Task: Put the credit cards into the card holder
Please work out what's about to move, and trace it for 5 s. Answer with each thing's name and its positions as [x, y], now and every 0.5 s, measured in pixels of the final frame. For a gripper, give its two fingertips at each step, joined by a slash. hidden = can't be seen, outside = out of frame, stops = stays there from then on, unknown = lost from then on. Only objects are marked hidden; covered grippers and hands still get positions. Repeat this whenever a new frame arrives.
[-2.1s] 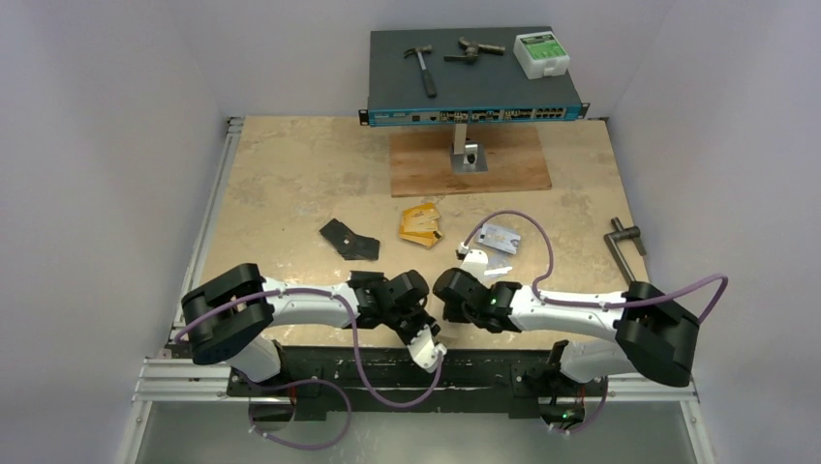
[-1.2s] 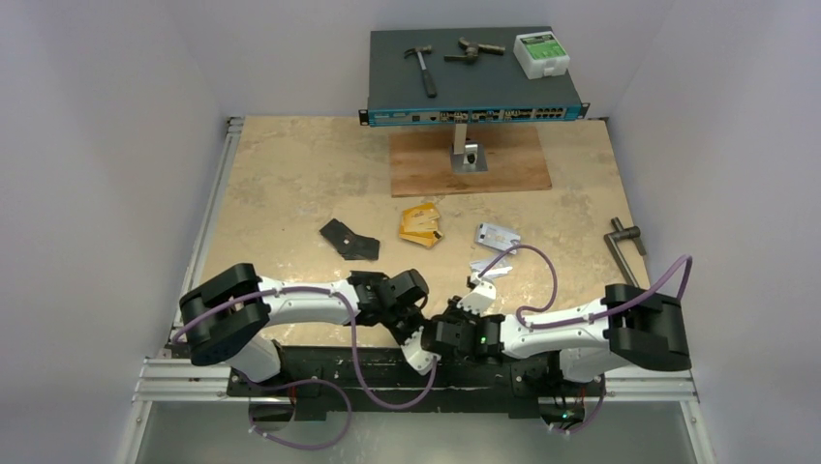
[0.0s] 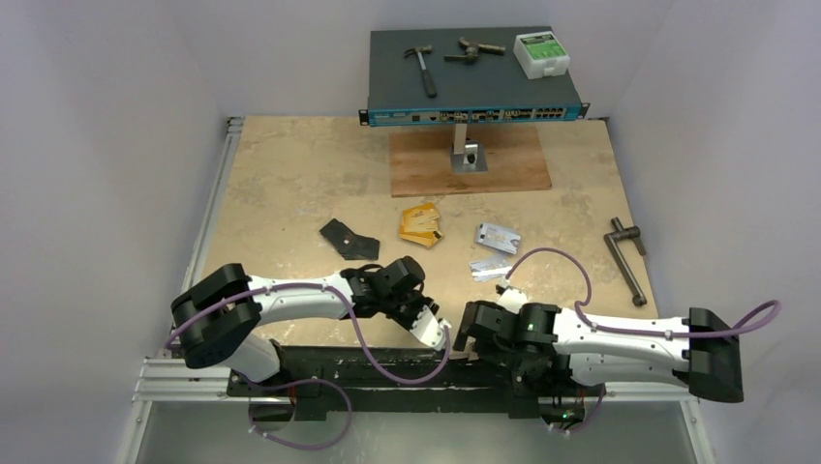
tan card holder: [462, 340] [458, 335] [448, 323] [446, 320] [442, 312] [437, 301] [434, 291] [431, 284] stops
robot's left gripper: [425, 307]/[421, 315] [425, 304]/[421, 312] [418, 304]/[413, 312] [424, 312]/[419, 321] [436, 323]/[429, 332] [433, 301]/[428, 309] [420, 279]/[415, 288] [414, 241]/[405, 278] [385, 197]/[395, 237] [377, 197]/[393, 232] [382, 218]/[394, 252]
robot's right gripper: [455, 346]/[493, 361] [457, 321]/[490, 340] [426, 280]/[456, 293] [448, 273]/[481, 288] [446, 310]/[477, 325] [431, 300]/[457, 314] [419, 278]/[447, 292] [436, 276]/[471, 286] [444, 263]/[478, 265] [428, 271]/[459, 267] [432, 273]/[447, 270]

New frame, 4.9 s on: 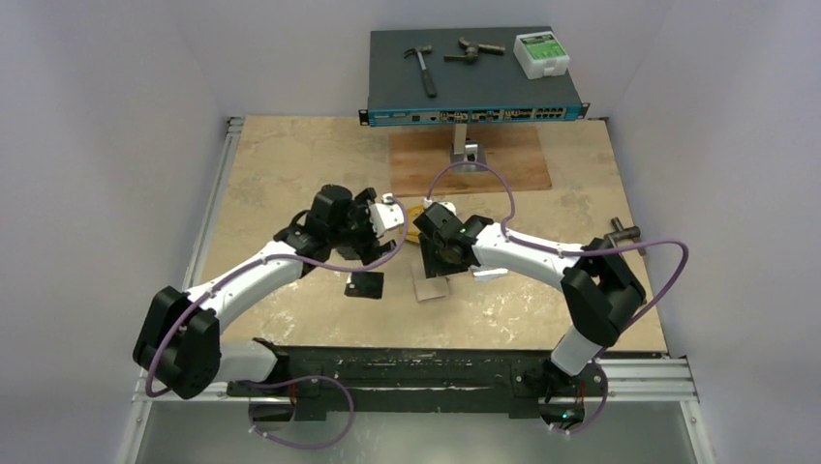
robot's left gripper: [377, 213]/[391, 247] [411, 254]/[409, 291] [420, 270]/[412, 297] [422, 282]/[414, 298] stops
robot's right gripper: [432, 273]/[448, 270] [440, 269]/[451, 267] [441, 268]/[449, 268] [449, 269]/[451, 269] [451, 269]/[452, 269] [435, 274]/[437, 274] [436, 275]/[437, 275] [440, 271]/[441, 271] [439, 271]/[441, 271] [436, 272]/[438, 272] [432, 273]/[434, 274]

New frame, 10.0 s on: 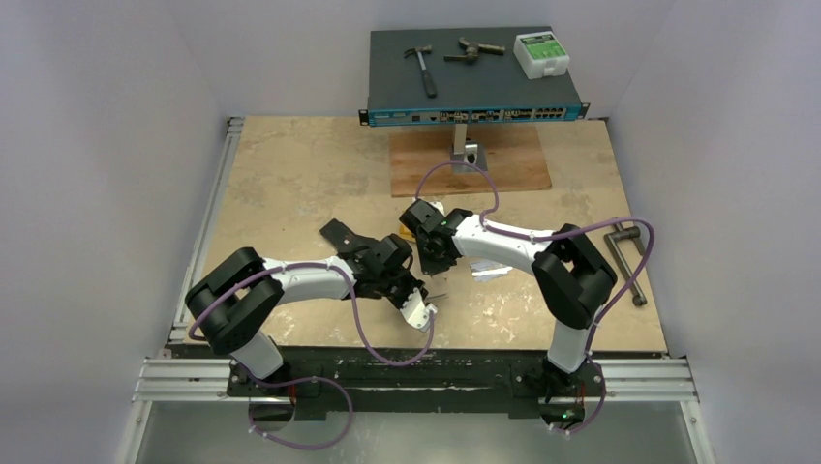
tan card holder: [430, 281] [430, 281] [430, 281] hidden hidden hidden hidden [369, 286] stops
robot's left gripper: [420, 288]/[417, 291] [420, 288]/[417, 291] [419, 288]/[417, 291] [411, 285]/[410, 288] [381, 282]/[366, 314] [356, 290]/[346, 327] [354, 283]/[336, 318] [366, 216]/[361, 260] [315, 174]/[337, 212] [272, 203]/[306, 215] [286, 212]/[317, 218]
robot's right gripper: [431, 272]/[433, 272] [429, 271]/[430, 270] [429, 273]/[430, 273] [429, 281]/[430, 281] [401, 283]/[403, 284] [370, 294]/[372, 295] [365, 306]/[367, 307] [412, 311]/[440, 313] [438, 237]/[475, 242] [530, 213]/[565, 230] [551, 207]/[585, 227]

